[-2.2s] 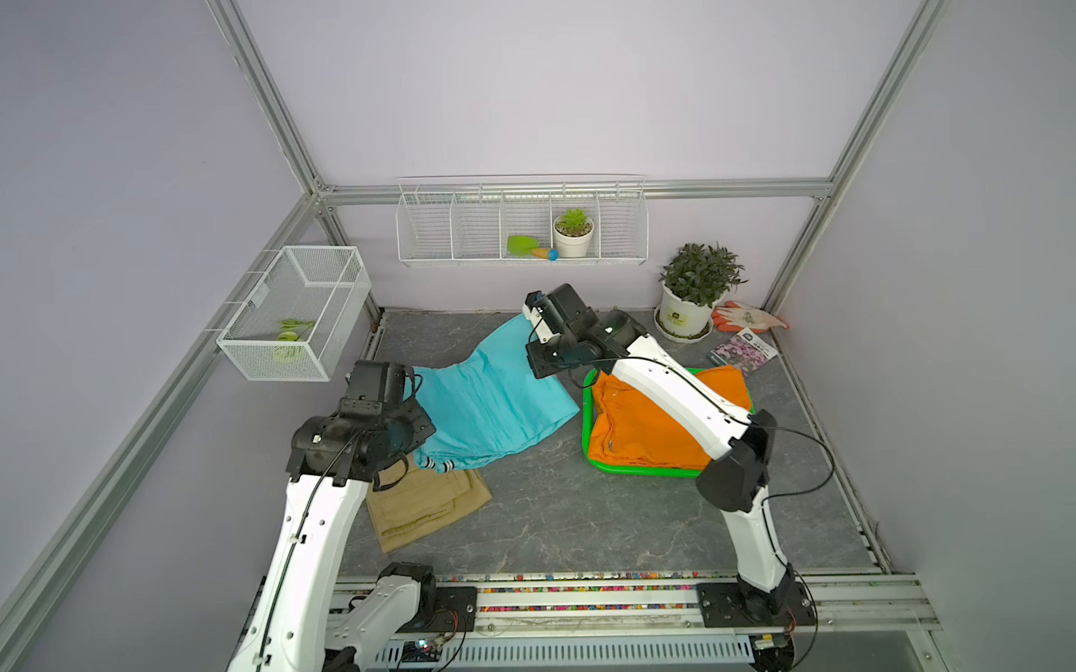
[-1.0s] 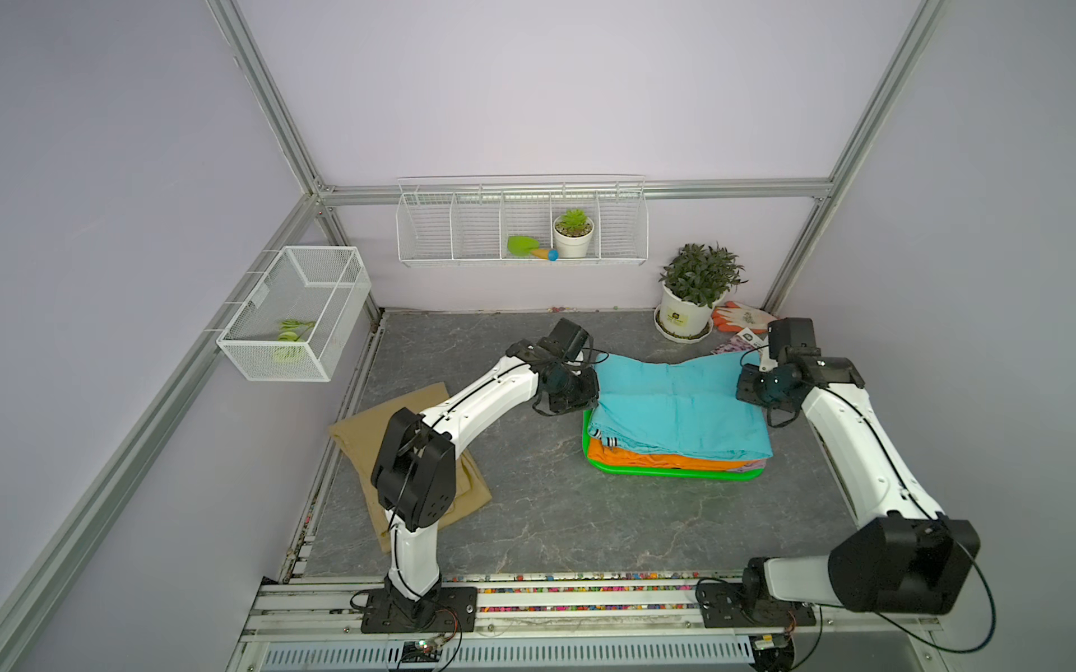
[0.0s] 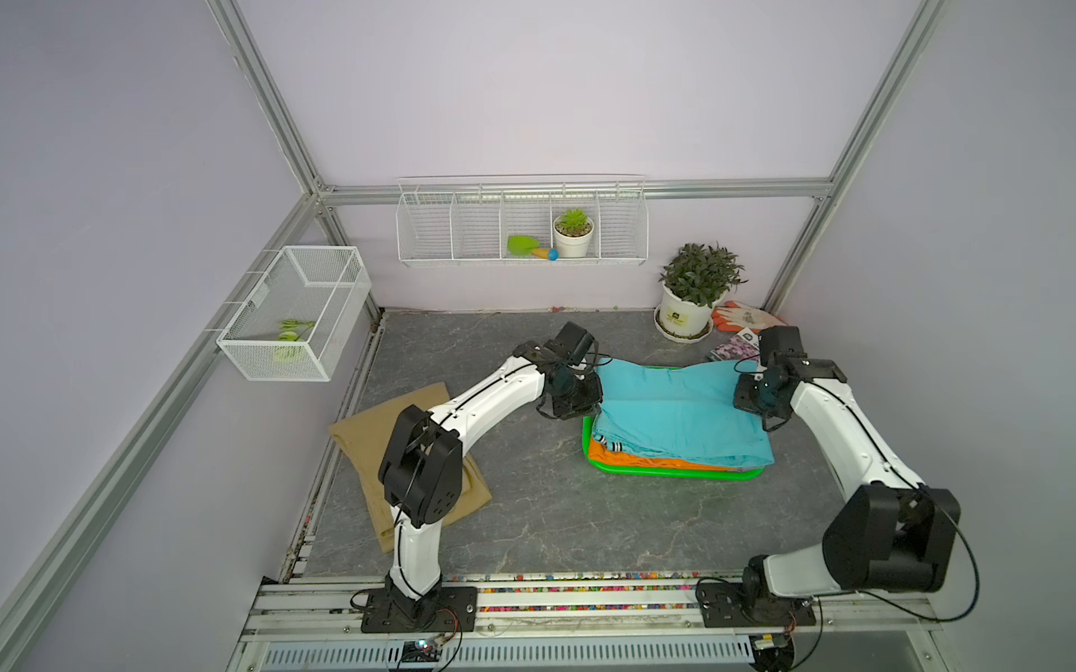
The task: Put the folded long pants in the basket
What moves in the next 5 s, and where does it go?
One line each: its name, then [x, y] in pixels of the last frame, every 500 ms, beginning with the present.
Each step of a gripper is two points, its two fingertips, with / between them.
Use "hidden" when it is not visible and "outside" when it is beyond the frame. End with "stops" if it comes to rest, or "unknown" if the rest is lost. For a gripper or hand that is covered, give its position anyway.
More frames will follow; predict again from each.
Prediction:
khaki folded pants: [410, 465] [410, 465] [410, 465] [410, 465] [410, 465] [410, 465] [410, 465] [410, 465] [430, 462] [481, 454] [472, 450]
robot's left gripper: [597, 412]/[598, 412] [583, 417]/[599, 412] [619, 399]/[622, 398] [609, 448]/[610, 447] [613, 371]/[616, 370] [606, 381]/[609, 380] [480, 405]/[508, 387] [440, 454]/[464, 439] [467, 447]/[468, 447] [482, 471]/[516, 466] [462, 477]/[492, 458]
robot's right gripper: [750, 404]/[753, 405] [755, 398]/[776, 405] [748, 370]/[757, 373] [739, 380]/[749, 384] [746, 408]/[754, 412] [744, 435]/[754, 440] [678, 401]/[694, 404] [646, 418]/[663, 419] [650, 421]/[667, 422] [635, 416]/[656, 415] [549, 401]/[569, 395]

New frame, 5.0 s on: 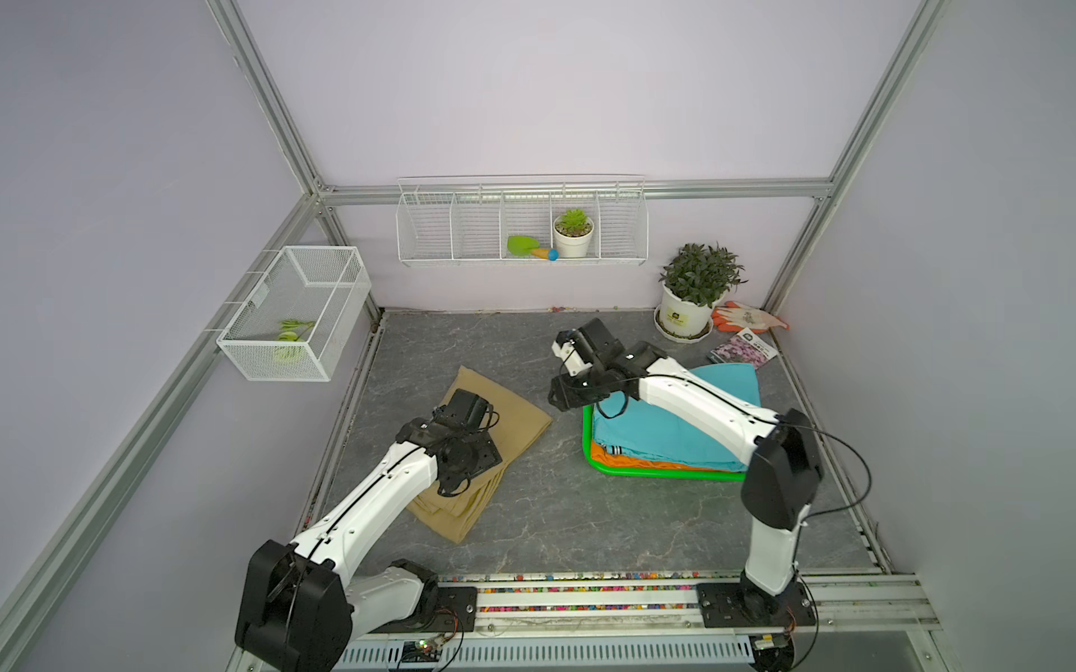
khaki folded pants: [472, 450] [472, 450] [472, 450] [472, 450] [475, 449] [488, 442] [500, 434] [501, 431] [501, 424] [569, 402] [672, 394]
robot's left gripper: [462, 477]/[492, 458] [456, 483]/[483, 460] [460, 483]/[487, 460] [462, 489]/[489, 466] [463, 489]/[490, 465] [454, 493]/[482, 466] [444, 494]/[465, 468] [447, 474]/[450, 470] [422, 445]/[425, 441] [499, 404]/[502, 402] [599, 366]/[602, 365]
robot's right gripper: [549, 401]/[569, 395] [513, 409]/[532, 401] [510, 411]/[529, 402] [515, 409]/[534, 400] [523, 407]/[526, 405] [560, 397]/[563, 397] [560, 402]/[562, 402] [555, 405]/[557, 405] [539, 391]/[541, 390] [648, 365]/[651, 365] [757, 393]/[760, 394]

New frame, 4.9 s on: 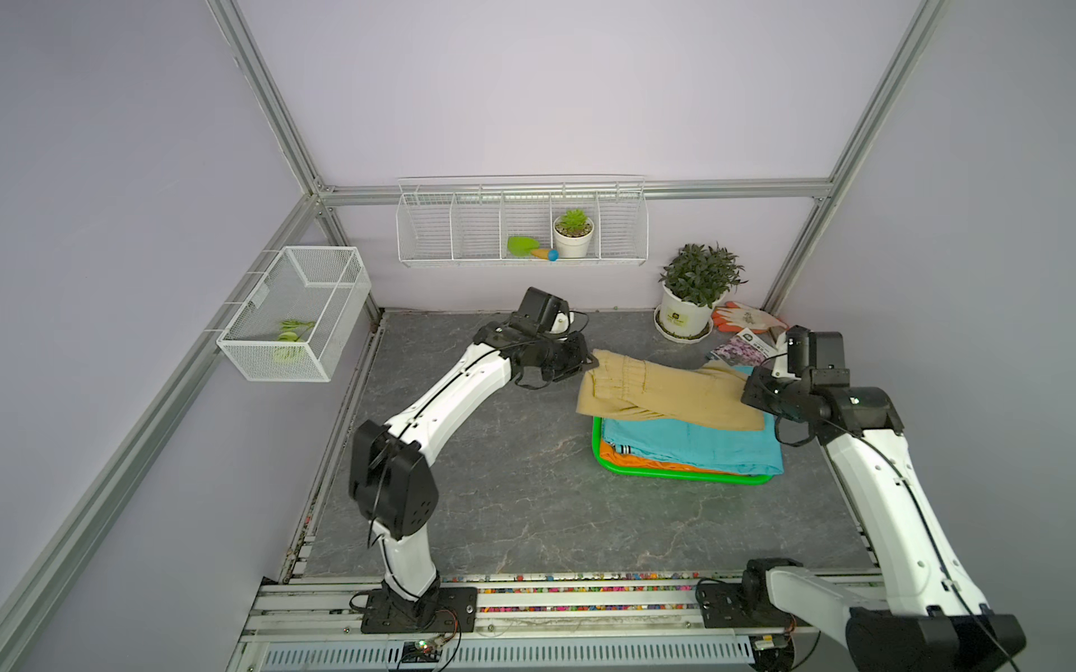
khaki folded pants: [671, 391] [686, 390] [695, 393] [693, 412] [695, 413] [696, 413] [696, 413] [694, 417] [694, 417] [694, 417] [681, 416]
robot's left gripper: [592, 365]/[595, 364] [610, 383]/[613, 381] [626, 354]/[629, 351] [617, 406]/[620, 404] [601, 419]/[617, 409] [616, 429]/[622, 426] [615, 428]/[624, 422] [607, 429]/[621, 421] [619, 421]/[629, 417] [590, 396]/[611, 390] [577, 406]/[598, 399]
robot's right gripper: [753, 388]/[756, 389] [763, 412]/[765, 413] [783, 386]/[786, 388] [770, 431]/[773, 433] [773, 435]/[776, 436] [772, 434]/[775, 436] [774, 434]/[778, 436] [773, 431]/[798, 443] [761, 431]/[782, 442] [768, 392]/[807, 414] [748, 386]/[783, 410]

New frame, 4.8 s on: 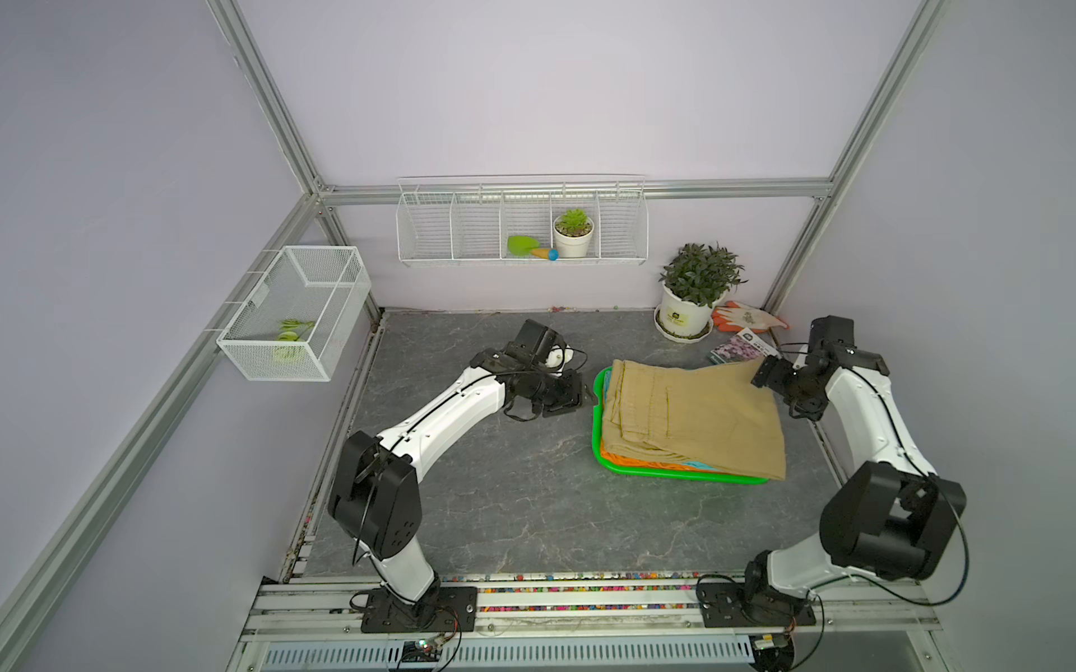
turquoise folded pants: [691, 418] [653, 417] [604, 420] [590, 422] stops
khaki folded pants: [694, 417] [655, 416] [607, 417] [594, 419] stops
green plastic basket: [681, 425] [643, 424] [596, 427] [583, 428] stops
orange folded pants: [683, 422] [645, 421] [598, 423] [585, 425] stops
robot's left gripper: [577, 408]/[597, 402] [574, 407]/[595, 400] [545, 404]/[564, 396] [554, 392]/[569, 385] [533, 389]/[548, 382] [523, 389]/[538, 381] [520, 417]/[535, 409] [521, 442]/[535, 433] [517, 458]/[531, 449] [487, 432]/[507, 423] [438, 446]/[459, 431]
robot's right gripper: [755, 382]/[793, 406] [733, 390]/[761, 414] [650, 392]/[678, 408] [649, 368]/[674, 377] [654, 362]/[660, 363] [649, 357]/[662, 360] [666, 395]/[679, 398] [651, 446]/[658, 447] [659, 461]/[665, 461] [673, 429]/[690, 430] [696, 421]/[721, 423]

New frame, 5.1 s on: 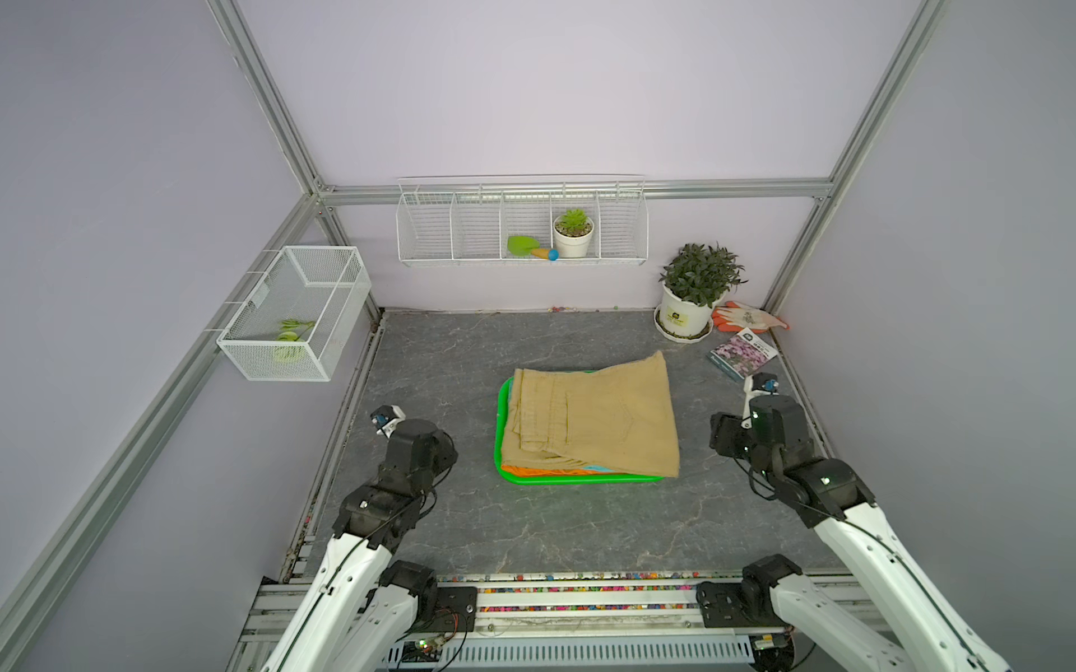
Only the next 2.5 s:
robot's left gripper: [422, 450]/[444, 434] [398, 435]/[425, 422] [407, 422]/[434, 414] [410, 399]/[437, 395] [404, 398]/[445, 392] [405, 402]/[446, 395]
robot's right gripper: [712, 418]/[745, 424] [753, 427]/[794, 446] [744, 421]/[784, 438] [708, 404]/[743, 409] stops

